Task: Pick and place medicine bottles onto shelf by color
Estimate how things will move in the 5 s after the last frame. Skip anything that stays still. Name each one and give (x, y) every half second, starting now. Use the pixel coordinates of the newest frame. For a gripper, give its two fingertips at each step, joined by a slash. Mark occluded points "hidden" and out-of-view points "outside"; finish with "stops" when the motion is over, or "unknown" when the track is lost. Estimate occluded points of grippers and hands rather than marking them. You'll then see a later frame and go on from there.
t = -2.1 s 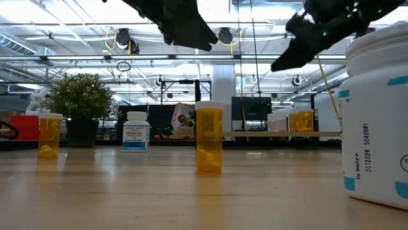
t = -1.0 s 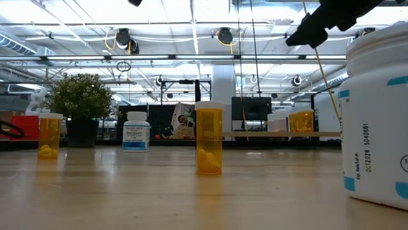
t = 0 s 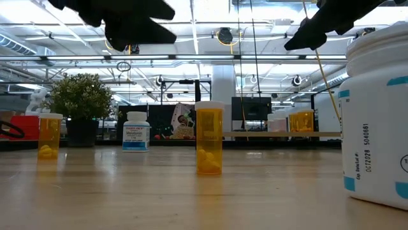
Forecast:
robot's left gripper: (176, 39)/(174, 18) (181, 71)/(180, 57) (181, 73)/(180, 59) (181, 72)/(180, 59) (182, 72)/(181, 59) (183, 73)/(184, 60) stops
robot's right gripper: (296, 36)/(287, 47) (295, 40)/(286, 50) (295, 40)/(286, 51) (296, 39)/(287, 50) (346, 27)/(323, 47) outside outside outside outside outside outside

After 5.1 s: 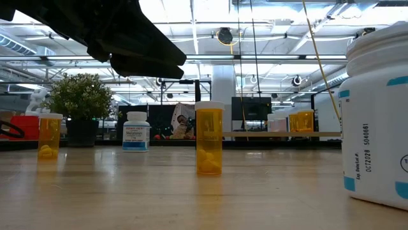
blue pill bottle: hidden hidden hidden hidden hidden (254, 61) (251, 78) (247, 99) (253, 112) (254, 116) (255, 119)
robot's left gripper: (183, 75)/(185, 63) (183, 75)/(185, 63) (183, 75)/(185, 63) (185, 76)/(188, 65) (185, 75)/(187, 66) (192, 83)/(198, 79) (193, 94)/(200, 94) (194, 96)/(202, 96) stops
robot's right gripper: outside outside outside outside (297, 50)/(294, 57) (260, 53)/(261, 56) (252, 75)/(254, 76) (246, 94)/(248, 95) (255, 109)/(257, 110) (254, 110)/(256, 111) (255, 113)/(257, 114)

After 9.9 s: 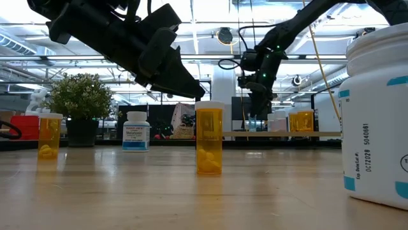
robot's left gripper: (195, 95)/(204, 95) (195, 95)/(204, 95) (195, 95)/(204, 95) (196, 95)/(204, 93) (177, 59)/(180, 50) (84, 57)/(47, 35) outside outside outside outside outside
robot's right gripper: (252, 117)/(254, 118) (252, 117)/(254, 118) (252, 116)/(256, 117) (255, 89)/(260, 91) (271, 63)/(274, 69) (296, 59)/(294, 71) (296, 55)/(293, 68) (290, 48)/(286, 62) stops

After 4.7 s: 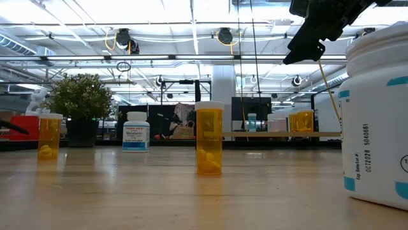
blue pill bottle: hidden hidden (36, 133) (115, 78) (135, 96) (138, 94) (142, 92) (145, 90) (145, 90) (150, 94) (154, 98)
robot's left gripper: outside outside (49, 157)/(41, 163) (121, 104)/(119, 105) (137, 116)/(138, 118) (147, 111)/(148, 112) stops
robot's right gripper: (290, 48)/(286, 62) (274, 47)/(275, 61) (227, 42)/(229, 60) (184, 53)/(187, 69) (169, 61)/(174, 71) (152, 70)/(161, 81) (148, 65)/(156, 75) (148, 69)/(154, 77) (141, 78)/(146, 85) (144, 74)/(148, 81) (145, 76)/(148, 80)

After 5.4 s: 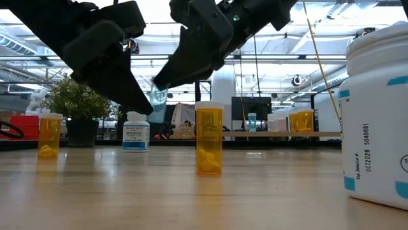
blue pill bottle: (158, 101) (205, 94) (252, 88) (258, 105) (259, 111) (261, 118) (260, 121) stops
robot's left gripper: (146, 111)/(151, 113) (141, 111)/(147, 110) (156, 98)/(161, 93) (157, 98)/(162, 94) (157, 97)/(163, 92) (160, 97)/(166, 92) (164, 92)/(170, 86) stops
robot's right gripper: (159, 84)/(161, 88) (216, 70)/(216, 72) (248, 78)/(251, 79) (254, 97)/(258, 98) (256, 103)/(260, 104) (258, 107)/(262, 108) (257, 113)/(261, 114) (256, 113)/(260, 114) (255, 112)/(259, 113) (255, 112)/(259, 113) (251, 108)/(257, 110)

